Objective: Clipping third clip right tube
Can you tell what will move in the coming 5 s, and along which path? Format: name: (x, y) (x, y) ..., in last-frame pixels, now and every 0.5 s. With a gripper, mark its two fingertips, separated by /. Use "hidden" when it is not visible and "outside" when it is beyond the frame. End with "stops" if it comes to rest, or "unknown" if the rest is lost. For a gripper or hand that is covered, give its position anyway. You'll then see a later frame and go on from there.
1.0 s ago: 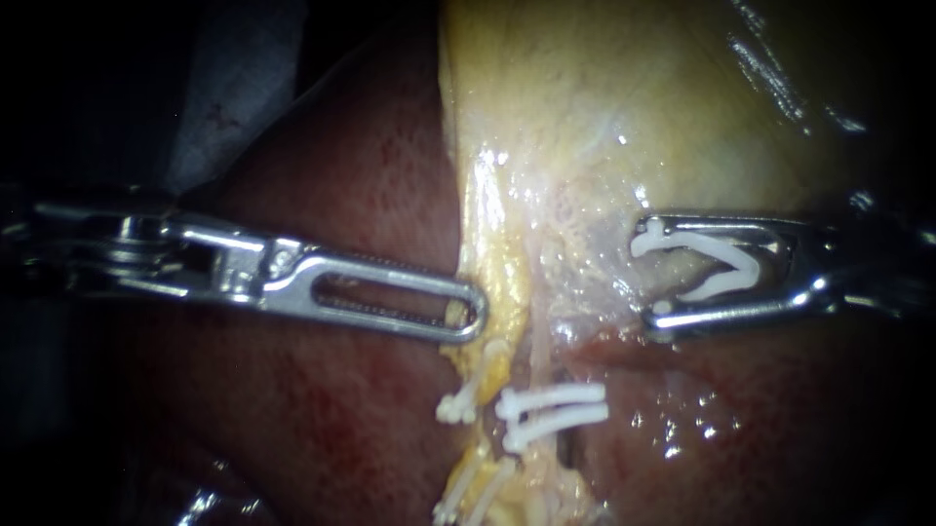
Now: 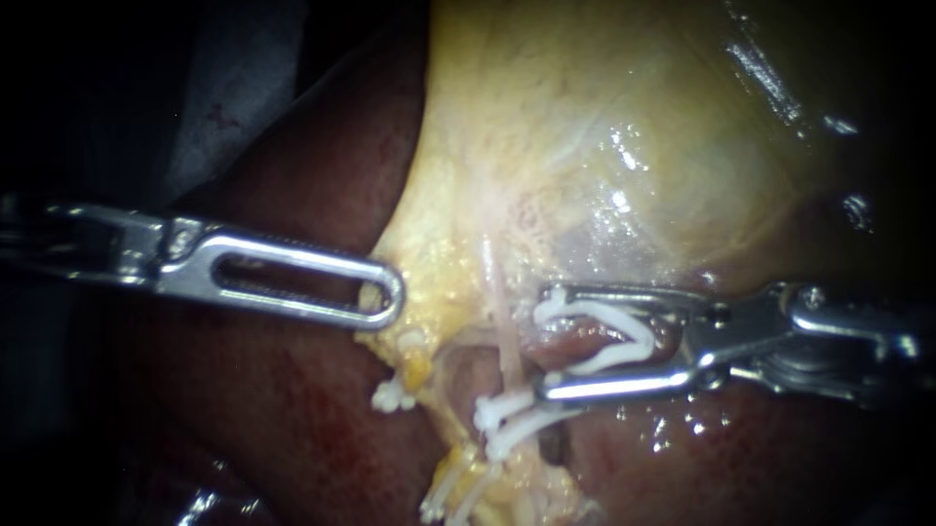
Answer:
white surgical clip: (597, 342) (567, 349) (537, 355) (520, 357) (521, 350) (514, 349) (505, 361) (500, 379) (500, 374) (501, 362) (502, 355)
left gripper: (405, 295)/(392, 297) (403, 301)/(390, 302) (402, 308)/(389, 307) (396, 306)/(383, 305) (385, 292)/(372, 293) stops
right gripper: (541, 292)/(540, 390) (513, 301)/(511, 395) (485, 309)/(482, 399) (468, 311)/(463, 399) (467, 304)/(457, 392) (458, 306)/(448, 387) (446, 319)/(440, 394) (438, 338)/(434, 415) (438, 341)/(435, 402) (439, 341)/(438, 381) (440, 340)/(440, 368)

